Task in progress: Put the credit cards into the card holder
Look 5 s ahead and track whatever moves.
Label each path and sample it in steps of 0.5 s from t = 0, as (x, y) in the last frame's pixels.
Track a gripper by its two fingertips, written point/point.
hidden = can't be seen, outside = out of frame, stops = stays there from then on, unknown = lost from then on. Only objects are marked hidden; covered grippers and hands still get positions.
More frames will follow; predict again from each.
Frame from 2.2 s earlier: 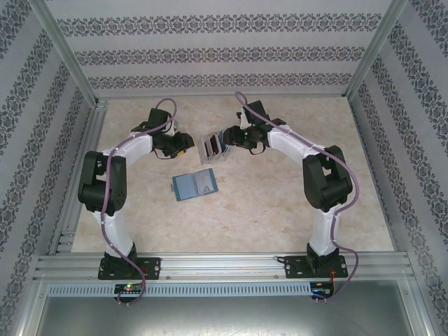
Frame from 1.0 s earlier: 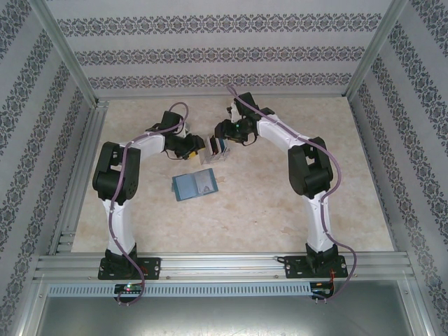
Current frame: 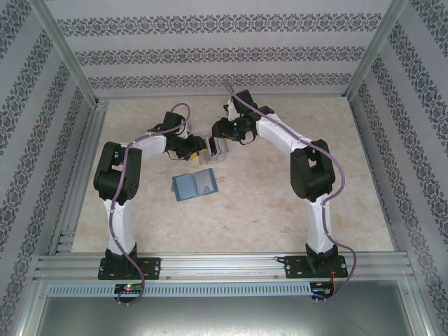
white credit card with black stripe: (222, 141) (222, 141) (223, 141) (225, 137) (214, 157) (202, 178) (198, 181) (196, 180) (195, 179) (191, 183) (186, 186)
robot's left gripper: (199, 154)/(206, 149) (199, 154)/(206, 149) (199, 154)/(206, 149) (194, 140)/(202, 136) (181, 168)/(190, 165) (172, 189)/(177, 187) (173, 192)/(176, 190) stops
robot's right gripper: (214, 135)/(222, 137) (217, 137)/(222, 138) (224, 137)/(225, 137) (230, 130)/(230, 130) (220, 151)/(221, 151) (203, 177)/(203, 177) (203, 176)/(203, 176) (202, 176)/(202, 176) (198, 176)/(199, 176) (202, 182)/(202, 182) (197, 184)/(197, 184)

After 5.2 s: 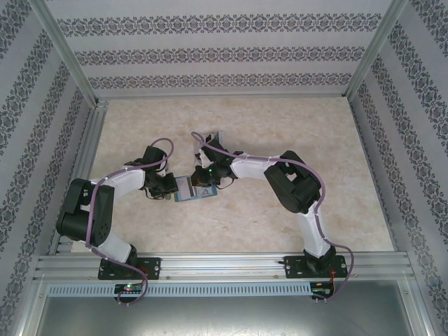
teal card holder wallet: (195, 187) (195, 186) (195, 186) (194, 184) (190, 186) (190, 185) (190, 185) (190, 185) (190, 185) (194, 187) (204, 187)
robot's left gripper: (174, 192)/(176, 191) (173, 192)/(175, 191) (175, 191)/(176, 191) (179, 189)/(180, 188) (182, 191)/(183, 191) (178, 192)/(179, 192) (165, 177)/(168, 176) (170, 159)/(175, 157) (179, 150)/(182, 147) (185, 166)/(188, 164) (192, 185)/(195, 183)
robot's right gripper: (193, 185)/(193, 185) (200, 185)/(206, 186) (212, 183)/(220, 185) (196, 180)/(204, 182) (192, 177)/(201, 179) (192, 178)/(201, 180) (184, 181)/(193, 182) (190, 176)/(200, 179) (193, 179)/(195, 180) (192, 187)/(195, 187) (204, 186)/(207, 186)

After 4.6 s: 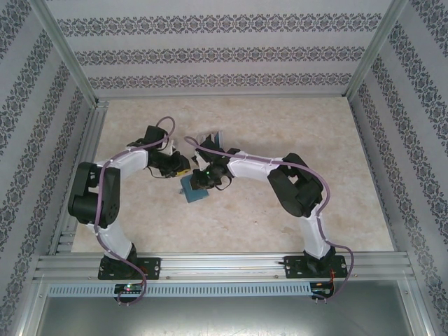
teal card holder wallet: (195, 188) (206, 187) (213, 186) (212, 186) (211, 184) (216, 178) stops
robot's left gripper: (187, 171)/(190, 169) (193, 189)/(196, 187) (211, 202)/(214, 200) (202, 170)/(205, 169) (202, 178)/(204, 177) (204, 192)/(206, 191) (211, 182)/(212, 181) (205, 177)/(207, 176) stops
robot's right gripper: (194, 187)/(197, 187) (207, 184)/(210, 184) (212, 179)/(215, 178) (212, 167)/(217, 166) (204, 199)/(210, 198) (222, 192)/(227, 192) (229, 169)/(238, 169) (222, 167)/(230, 165) (224, 167)/(232, 166) stops

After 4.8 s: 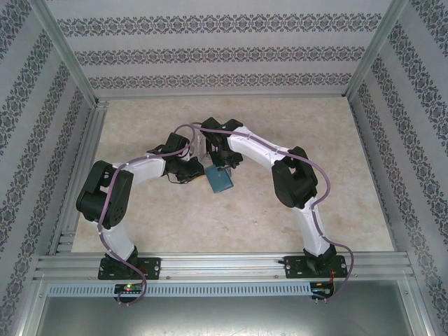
robot's left gripper: (202, 175)/(204, 174) (202, 175)/(204, 174) (202, 175)/(204, 174) (203, 175)/(205, 174) (203, 175)/(205, 174) (208, 177)/(210, 176) (211, 178)/(213, 178) (213, 178)/(215, 177) (217, 178)/(219, 177) (216, 177)/(218, 176) (211, 177)/(213, 176)
robot's right gripper: (224, 168)/(231, 166) (226, 167)/(232, 165) (227, 169)/(232, 168) (228, 167)/(231, 166) (231, 170)/(231, 170) (224, 172)/(225, 172) (222, 177)/(222, 177) (220, 179)/(220, 179) (222, 177)/(223, 177) stops

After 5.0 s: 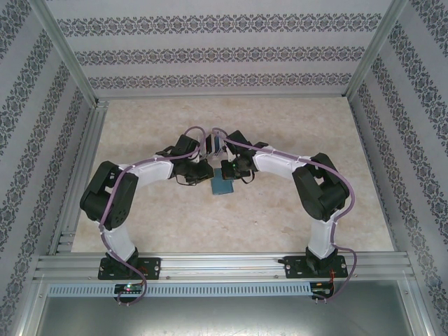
robot's left gripper: (211, 177)/(213, 176) (219, 178)/(221, 177) stops
robot's right gripper: (226, 176)/(226, 176) (231, 181)/(231, 181) (234, 181)/(234, 181) (230, 180)/(230, 180) (230, 180)/(231, 180) (232, 181)/(233, 181) (231, 181)/(232, 181) (229, 182)/(230, 181) stops

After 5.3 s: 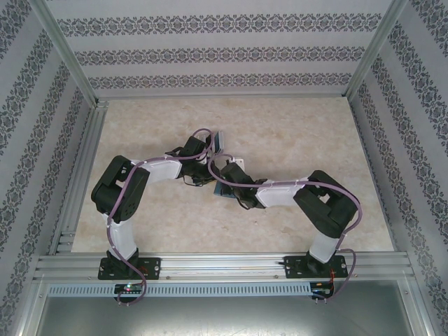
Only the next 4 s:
teal card holder wallet: (227, 185) (220, 193) (221, 196) (229, 197) (234, 196) (234, 193) stops
robot's left gripper: (218, 179)/(220, 178) (216, 181)/(218, 180) (210, 179)/(212, 178) (198, 174)/(200, 173) (217, 199)/(219, 198) (223, 198)/(225, 197) (226, 197)/(227, 196) (226, 195)/(227, 194) (226, 194)/(227, 193)
robot's right gripper: (227, 184)/(228, 184) (220, 193)/(221, 193) (221, 195)/(222, 195) (233, 192)/(235, 192) (239, 195)/(240, 196) (239, 186)/(240, 186) (239, 185)/(240, 184) (245, 173)/(254, 174) (234, 189)/(243, 188)

